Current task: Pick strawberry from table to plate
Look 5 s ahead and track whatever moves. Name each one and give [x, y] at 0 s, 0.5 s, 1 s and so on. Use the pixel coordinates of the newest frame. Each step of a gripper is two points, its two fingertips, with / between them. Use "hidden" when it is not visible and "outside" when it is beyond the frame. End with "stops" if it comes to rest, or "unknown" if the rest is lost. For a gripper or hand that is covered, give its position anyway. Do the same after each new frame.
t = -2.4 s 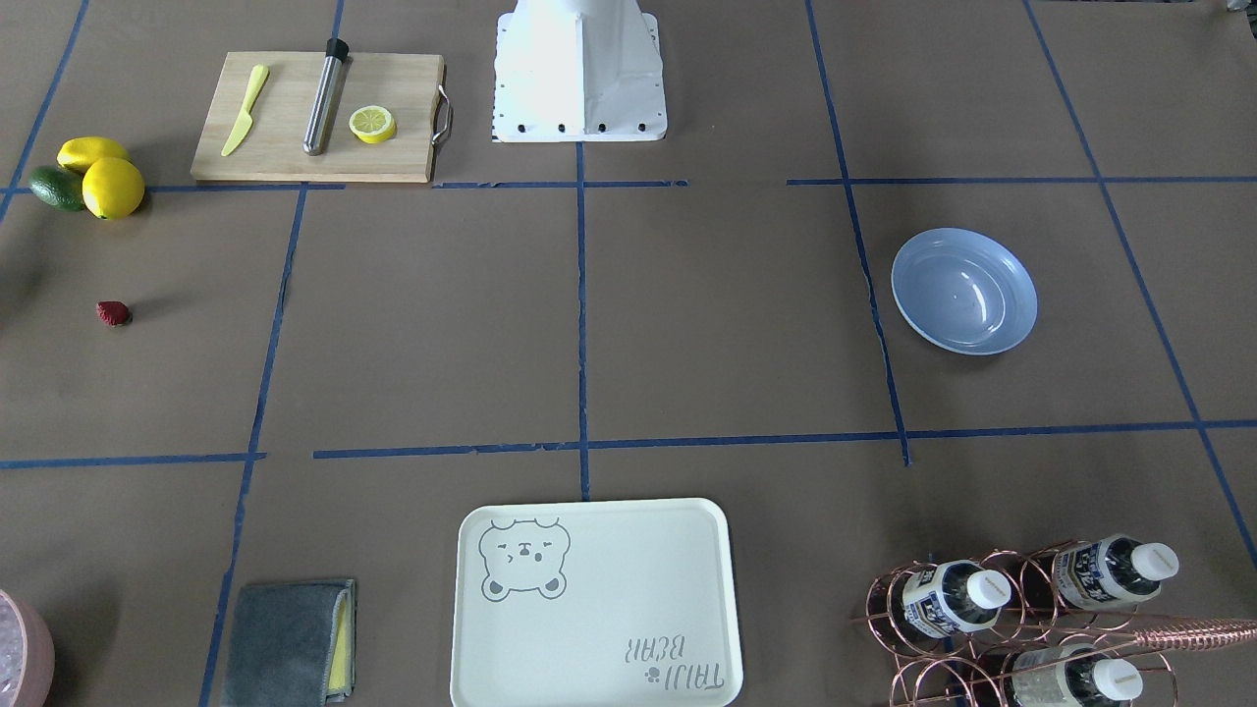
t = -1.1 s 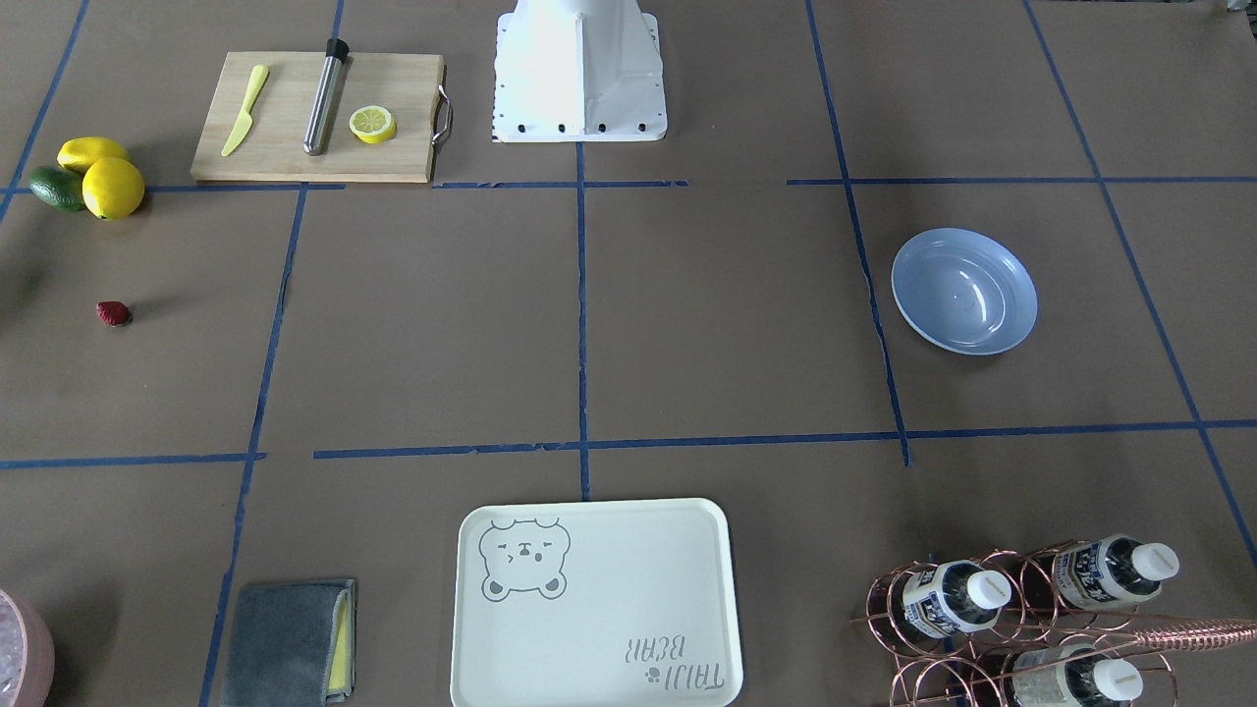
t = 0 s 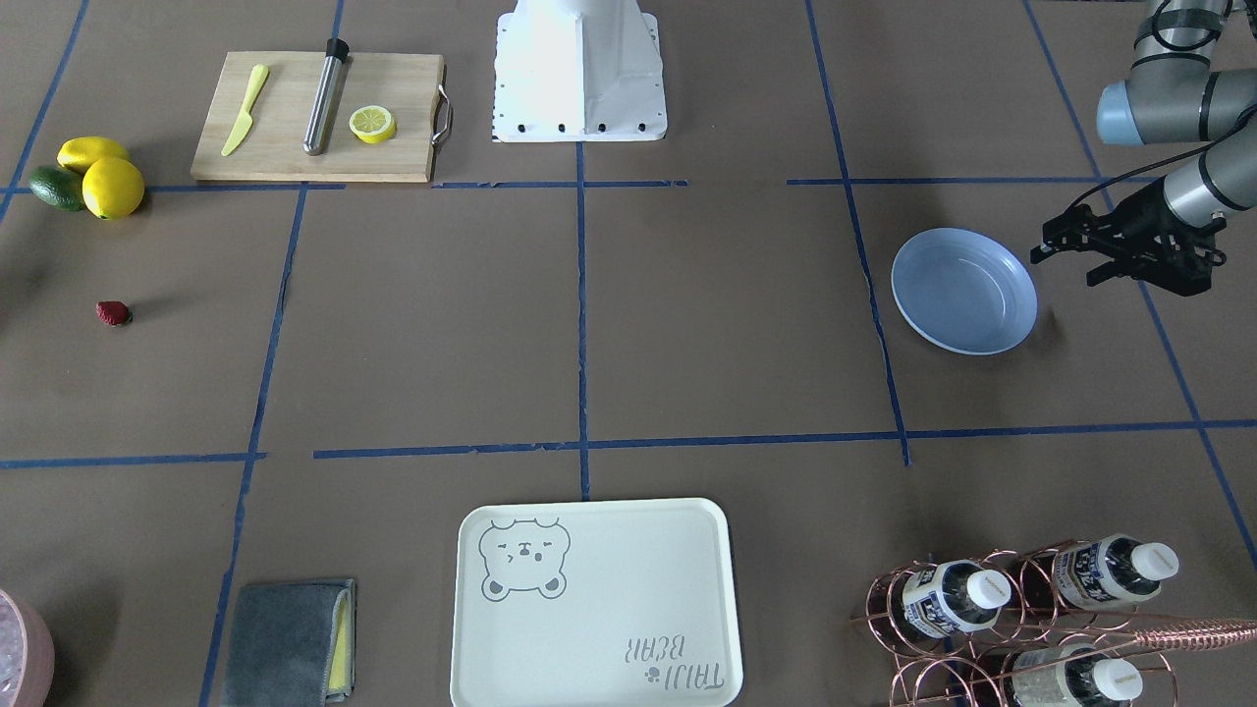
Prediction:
light blue plate: [964, 291] [964, 291] [925, 297] [867, 302] [732, 301] [598, 301] [579, 303] stops
robot's left gripper: [1085, 280]/[1033, 258] [1059, 290]/[1011, 270] [1018, 294]/[1012, 292] [936, 302]/[934, 302] [722, 280]/[721, 280] [652, 280]/[650, 280] [648, 280]/[642, 281] [649, 249]/[607, 249] stops
robot's right gripper: outside outside outside outside outside outside outside [47, 279]/outside [151, 311]/[82, 322] [158, 310]/[94, 317] [146, 313]/[119, 316]

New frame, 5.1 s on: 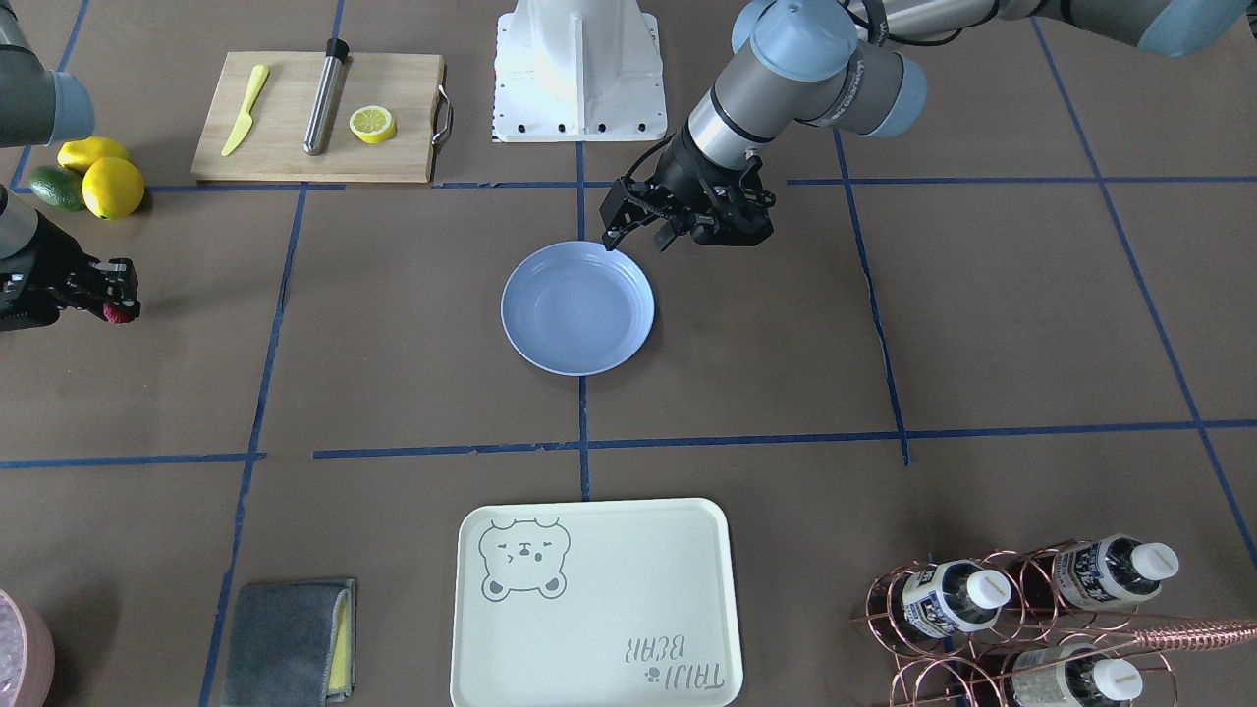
red strawberry: [114, 312] [298, 297] [482, 281] [545, 283] [560, 292] [575, 301] stops
robot's left gripper: [657, 244]/[610, 243] [684, 243]/[637, 240] [765, 239]/[718, 233] [802, 240]/[753, 236] [801, 242]/[749, 237] [799, 241]/[746, 236] [799, 241]/[746, 236] [800, 243]/[747, 238] [840, 250]/[781, 244] [999, 258]/[932, 245] [1200, 222]/[1124, 200]
robot's right gripper: [151, 311]/[128, 314] [294, 299]/[272, 301] [513, 277]/[491, 277] [596, 297]/[575, 295] [601, 306]/[580, 303] [597, 308]/[576, 305] [594, 309]/[573, 306] [605, 304]/[548, 297] [463, 285]/[399, 281] [232, 285]/[158, 291] [4, 286]/outside

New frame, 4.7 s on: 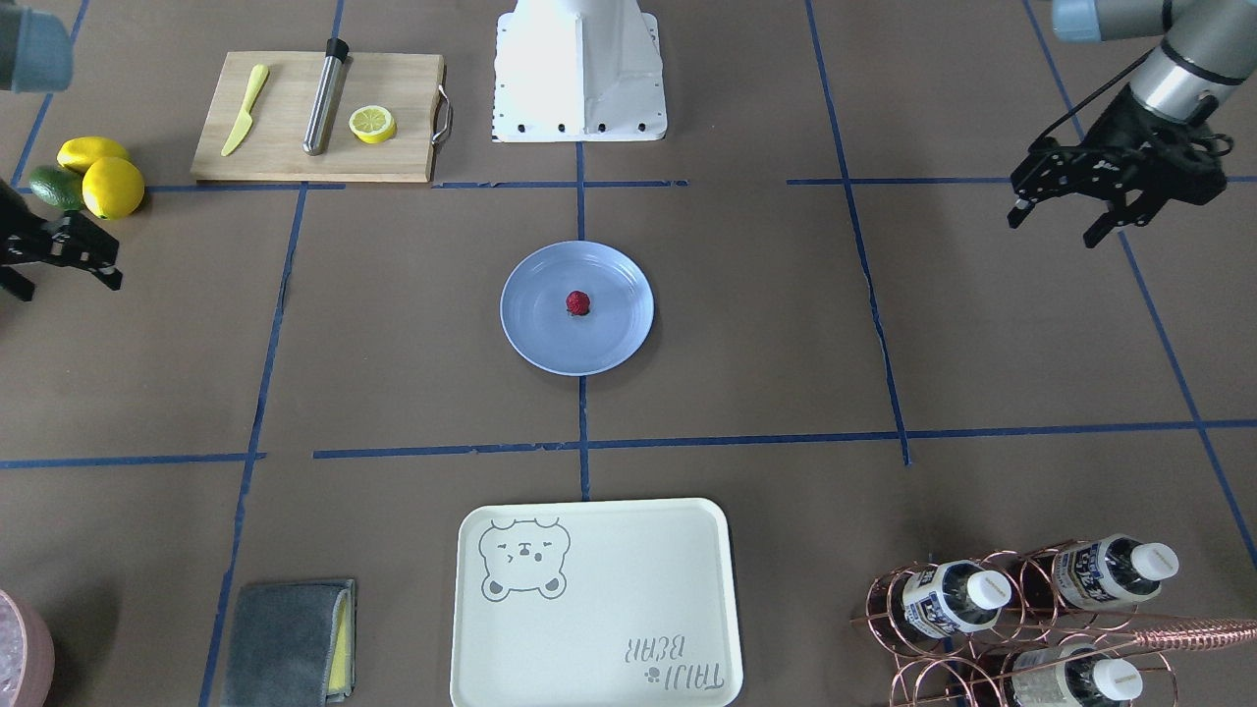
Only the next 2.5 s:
robot's left gripper: [1082, 244]/[1012, 225] outside/[1198, 186] outside outside outside/[1236, 182] outside/[1221, 185]
robot's right gripper: [130, 285]/[51, 295] outside outside outside outside outside

